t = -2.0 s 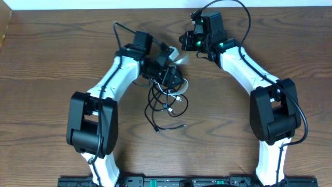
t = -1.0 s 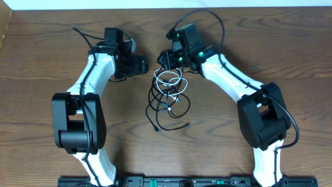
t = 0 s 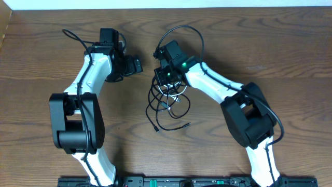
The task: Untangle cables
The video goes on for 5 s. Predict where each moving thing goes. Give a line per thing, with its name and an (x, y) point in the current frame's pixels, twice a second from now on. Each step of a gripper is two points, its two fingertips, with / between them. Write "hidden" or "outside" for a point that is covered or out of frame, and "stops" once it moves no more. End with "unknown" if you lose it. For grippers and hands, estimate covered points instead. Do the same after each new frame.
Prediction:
white cable: (170, 85) (170, 77) (171, 78) (172, 79) (173, 78) (173, 78) (173, 77) stops
robot's left gripper: (121, 75)/(142, 68) (138, 71)/(156, 69) (135, 71)/(153, 69) (128, 72)/(148, 69) stops
robot's right gripper: (157, 78)/(157, 78) (161, 46)/(161, 46) (167, 37)/(167, 37) (200, 23)/(200, 23) (193, 57)/(203, 54) (193, 79)/(201, 81) (187, 92)/(192, 94) (182, 94)/(186, 95) (188, 92)/(188, 92) (189, 87)/(189, 87) (196, 63)/(196, 63)

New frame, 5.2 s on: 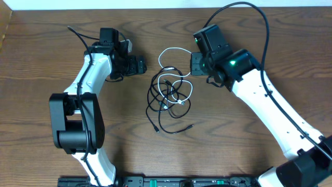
white cable: (176, 76) (176, 76) (176, 76) (177, 76) (179, 76) (183, 75) (182, 75) (182, 75) (182, 75) (183, 74) (184, 73)
robot's right gripper: (196, 63)/(201, 63) (186, 79)/(197, 78) (187, 87)/(197, 84) (189, 90)/(197, 87) (201, 85)/(201, 85) (206, 72)/(206, 72) (200, 68)/(209, 66) (193, 79)/(205, 73) (195, 84)/(206, 78) (198, 78)/(202, 76) (197, 77)/(197, 77)

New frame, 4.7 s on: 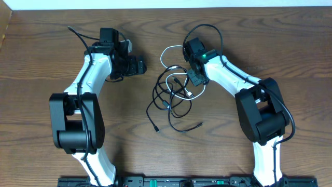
white cable: (183, 73) (185, 73) (189, 69) (188, 69) (184, 70) (183, 72) (178, 74) (171, 74) (171, 76) (172, 78) (172, 82)
black cable bundle: (172, 97) (172, 97) (179, 93) (179, 92) (176, 92) (176, 94) (174, 96) (171, 97) (171, 97) (170, 97) (168, 99)
robot's left gripper: (126, 72)/(147, 69) (126, 72)/(147, 69) (126, 72)/(147, 69) (126, 72)/(147, 69) (126, 72)/(147, 69) (126, 72)/(147, 69) (127, 72)/(147, 69) (127, 72)/(147, 69) (144, 69)/(160, 69) (161, 74)/(172, 76) (165, 77)/(166, 77)
robot's right gripper: (200, 76)/(200, 76) (202, 74)/(202, 74) (206, 55)/(206, 55) (192, 63)/(192, 63) (192, 60)/(192, 60) (198, 62)/(198, 62) (173, 75)/(173, 75) (184, 68)/(184, 68) (181, 73)/(181, 73) (178, 76)/(178, 76) (172, 81)/(172, 81)

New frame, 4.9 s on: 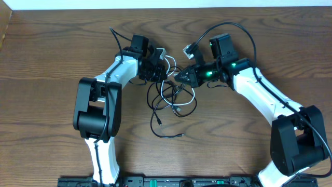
white cable: (173, 82) (168, 85) (170, 86) (170, 87) (169, 89) (170, 88) (173, 85) (175, 82) (177, 80) stops
black cable bundle: (169, 99) (164, 100) (164, 101) (164, 101) (162, 99) (161, 97) stops
robot's left gripper: (166, 77)/(167, 77) (154, 75)/(160, 75) (163, 73)/(168, 73) (168, 81)/(176, 78) (180, 79)/(183, 78) (179, 81)/(183, 80) (158, 60)/(169, 56) (122, 73)/(138, 68) (115, 74)/(133, 70) (113, 74)/(133, 69) (107, 74)/(127, 69)
robot's right gripper: (175, 79)/(175, 79) (172, 84)/(172, 84) (180, 79)/(180, 79) (178, 84)/(178, 84) (172, 91)/(172, 91) (176, 87)/(176, 87) (187, 82)/(187, 82) (207, 77)/(207, 77) (203, 71)/(208, 71) (182, 67)/(194, 64) (163, 80)/(163, 80)

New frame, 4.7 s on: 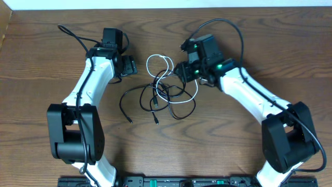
white cable: (176, 79) (176, 79) (176, 79) (175, 79) (175, 79) (175, 79) (174, 79) (174, 79) (173, 80) (163, 84) (158, 86)
robot's left gripper: (112, 74)/(131, 69) (104, 75)/(123, 69) (103, 76)/(123, 69) (103, 76)/(123, 69) (103, 76)/(123, 69) (103, 76)/(123, 69) (103, 76)/(123, 69) (103, 76)/(123, 69) (105, 76)/(125, 69) stops
robot's right gripper: (173, 72)/(182, 69) (157, 84)/(157, 84) (156, 98)/(157, 97) (158, 101)/(160, 99) (161, 97)/(164, 95) (156, 102)/(159, 99) (156, 101)/(160, 98) (159, 101)/(160, 101) (153, 97)/(153, 97) (149, 57)/(149, 57) (150, 69)/(157, 61)

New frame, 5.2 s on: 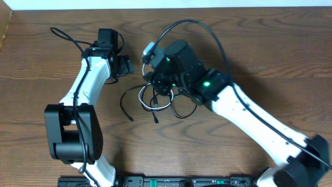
white cable: (158, 86) (158, 86) (159, 86) (159, 86) (158, 86) (157, 86) (157, 86) (157, 84) (158, 83) (158, 81) (160, 78)
robot's left gripper: (105, 76)/(127, 69) (102, 78)/(124, 68) (104, 78)/(125, 68) (104, 78)/(125, 68) (104, 78)/(125, 68) (104, 78)/(125, 68) (104, 78)/(125, 68) (104, 78)/(125, 68) (109, 76)/(129, 68) (120, 72)/(138, 66) (137, 72)/(146, 58)
robot's right gripper: (144, 78)/(151, 70) (137, 91)/(143, 85) (139, 96)/(144, 93) (139, 97)/(145, 94) (137, 104)/(142, 101) (135, 103)/(138, 102) (136, 107)/(137, 106) (140, 101)/(140, 101) (134, 89)/(134, 89) (138, 76)/(138, 76) (153, 71)/(153, 71)

